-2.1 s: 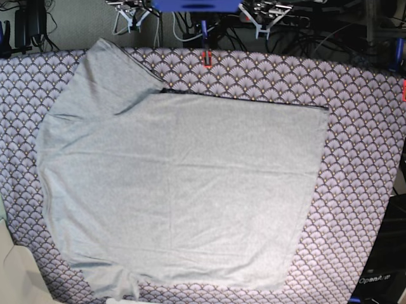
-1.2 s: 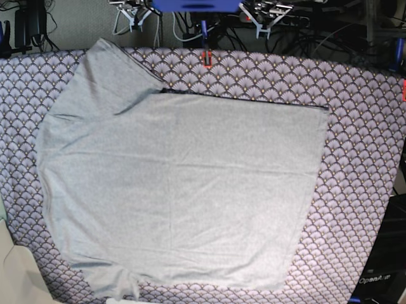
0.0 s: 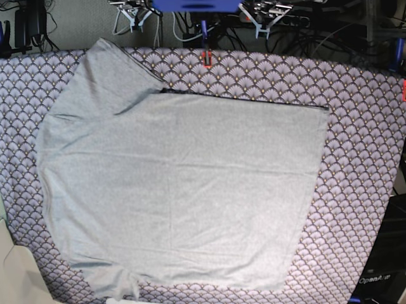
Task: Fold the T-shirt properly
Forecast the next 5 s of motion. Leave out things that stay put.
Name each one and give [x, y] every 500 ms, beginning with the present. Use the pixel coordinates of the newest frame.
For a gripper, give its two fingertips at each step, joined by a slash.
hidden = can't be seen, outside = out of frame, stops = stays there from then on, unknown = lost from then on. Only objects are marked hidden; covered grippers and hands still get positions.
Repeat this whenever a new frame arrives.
robot's left gripper: [256, 10]/[256, 10] [256, 10]/[256, 10] [257, 9]/[257, 9] [266, 5]/[266, 5] [276, 7]/[276, 7] [278, 5]/[278, 5] [288, 8]/[287, 8] [290, 8]/[290, 8] [290, 10]/[288, 10] [316, 40]/[307, 40] [340, 76]/[331, 77]
robot's right gripper: [147, 1]/[147, 1] [147, 1]/[147, 1] outside outside outside outside outside outside outside [84, 12]/[78, 12] [89, 56]/[83, 56]

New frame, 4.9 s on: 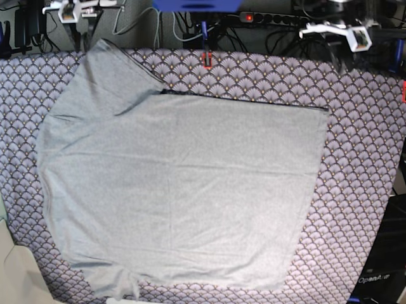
robot's left gripper: [344, 72]/[335, 73] [350, 88]/[342, 90] [357, 110]/[334, 117] [334, 104]/[312, 109] [329, 115]/[308, 122] [326, 114]/[313, 118] [321, 119]/[318, 120] stops
robot's right gripper: [88, 52]/[82, 52] [95, 61]/[81, 61] [95, 62]/[81, 61] [96, 66]/[82, 65] [95, 67]/[80, 66] [95, 67]/[80, 67] [94, 67]/[80, 67] [77, 69]/[63, 67] [83, 74]/[64, 68] [89, 74]/[71, 67] [101, 66]/[83, 60]

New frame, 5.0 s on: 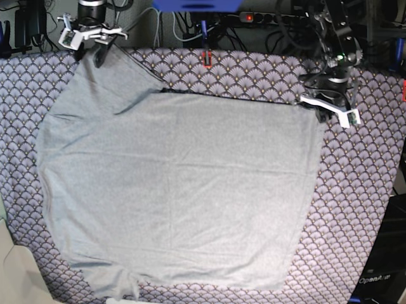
robot's left gripper: [321, 120]/[319, 121] [321, 120]/[319, 121] [326, 129]/[323, 129] [335, 141]/[333, 142] [334, 138]/[332, 139] stops
robot's right gripper: [101, 66]/[83, 60] [96, 63]/[91, 62] [81, 86]/[78, 85] [74, 114]/[71, 114] [74, 99]/[67, 96] [82, 83]/[68, 78] [92, 78]/[79, 74] [93, 80]/[79, 76] [89, 82]/[76, 78] [85, 84]/[84, 84] [88, 102]/[87, 102]

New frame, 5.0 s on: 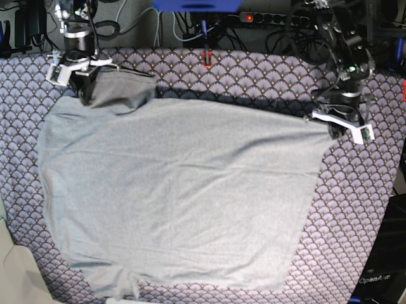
grey T-shirt: [173, 187] [174, 194] [173, 201] [172, 209] [171, 217] [171, 220] stops
robot's left gripper: [335, 137]/[332, 138] [338, 148]/[335, 149] [340, 176]/[337, 177] [332, 183]/[330, 185] [328, 194]/[325, 195] [316, 212]/[314, 213] [318, 217]/[316, 218] [319, 218]/[316, 219] [315, 224]/[313, 225] [313, 224]/[310, 225] [323, 219]/[301, 230]
robot's right gripper: [88, 102]/[87, 102] [85, 129]/[84, 129] [76, 166]/[74, 165] [66, 191]/[65, 191] [62, 198]/[61, 198] [62, 206]/[61, 206] [59, 210]/[58, 209] [59, 211]/[58, 210] [59, 210]/[58, 209] [64, 210]/[63, 209] [65, 209]/[64, 209]

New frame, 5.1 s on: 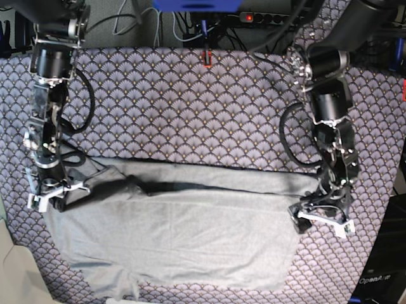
robot's left gripper: [324, 218]/[297, 231] [322, 200]/[293, 214] [329, 188]/[300, 201] [335, 189]/[304, 201] [302, 203]/[302, 203] [301, 205]/[301, 205] [296, 191]/[296, 191] [293, 193]/[293, 193] [294, 192]/[294, 192] [296, 197]/[296, 197] [295, 221]/[295, 222]
robot's right gripper: [64, 209]/[63, 209] [64, 215]/[63, 215] [74, 224]/[65, 221] [72, 208]/[59, 204] [106, 179]/[105, 179] [131, 181]/[130, 181] [142, 174]/[141, 175] [141, 188]/[139, 188] [138, 185]/[137, 186] [140, 189]/[138, 190] [131, 217]/[130, 217]

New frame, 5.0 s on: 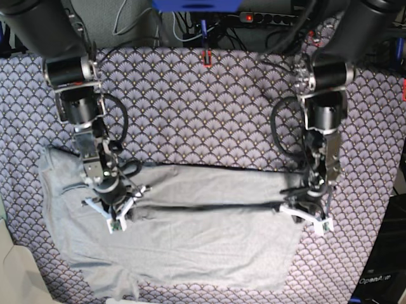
grey T-shirt: [169, 222] [169, 222] [169, 222] [169, 222] [170, 223] [171, 223] [171, 223] [171, 223] [172, 222] [172, 217] [173, 212]
robot's left gripper: [295, 221]/[295, 222] [305, 225]/[304, 225] [299, 205]/[299, 205] [299, 195]/[299, 195] [301, 193]/[301, 193] [309, 186]/[308, 186] [312, 184]/[312, 184] [312, 184]/[312, 184] [313, 184]/[312, 184] [319, 176]/[319, 176] [329, 151]/[329, 151]
robot's right gripper: [131, 217]/[130, 217] [133, 201]/[132, 202] [127, 198]/[125, 199] [131, 182]/[130, 183] [129, 195]/[127, 195] [105, 237]/[103, 238] [100, 197]/[99, 198] [84, 192]/[82, 192] [61, 174]/[59, 174] [60, 158]/[59, 158] [60, 146]/[59, 146]

